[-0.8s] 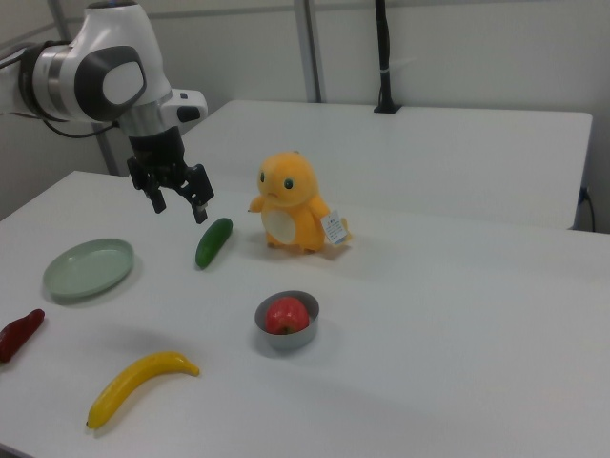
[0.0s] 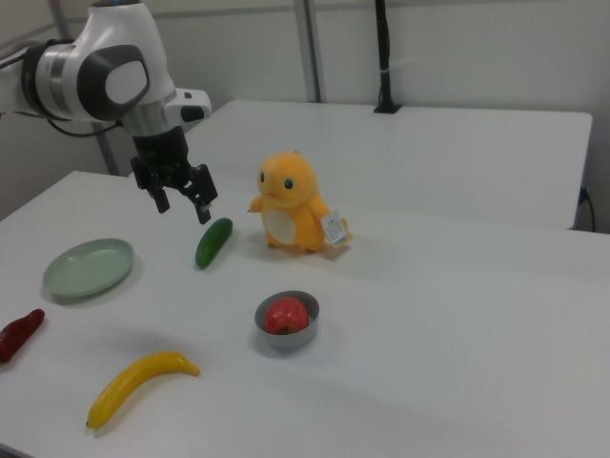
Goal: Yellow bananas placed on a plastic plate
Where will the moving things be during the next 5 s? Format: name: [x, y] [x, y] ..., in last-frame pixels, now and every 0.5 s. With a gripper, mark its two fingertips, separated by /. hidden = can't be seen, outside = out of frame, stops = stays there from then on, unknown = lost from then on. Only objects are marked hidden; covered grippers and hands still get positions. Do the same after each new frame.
yellow banana: [136, 382] [136, 382] [136, 382] [136, 382] [136, 382] [136, 382] [139, 373] [147, 351] [154, 329] [130, 297] [101, 263]
gripper: [204, 222]/[166, 212] [183, 231]/[145, 222] [147, 276]/[111, 264] [142, 338]/[106, 324] [151, 358]/[117, 343] [160, 372]/[127, 356] [150, 379]/[134, 371] [149, 371]/[139, 366] [158, 337]/[148, 332] [162, 269]/[153, 264] [118, 232]/[110, 226]

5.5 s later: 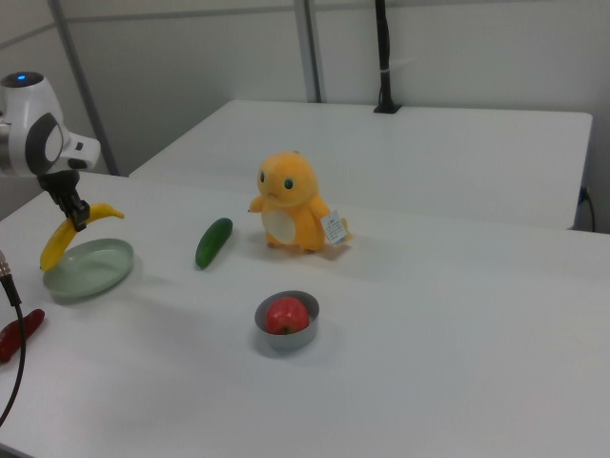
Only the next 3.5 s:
yellow banana: [72, 231] [76, 248] [79, 252] [82, 256] [85, 260] stops
gripper: [80, 229]/[73, 223] [84, 244]/[76, 237] [98, 240]/[77, 221] [110, 217]/[87, 200] [127, 216]/[94, 211] [176, 222]/[144, 215] [204, 223]/[174, 209] [201, 230]/[172, 215]

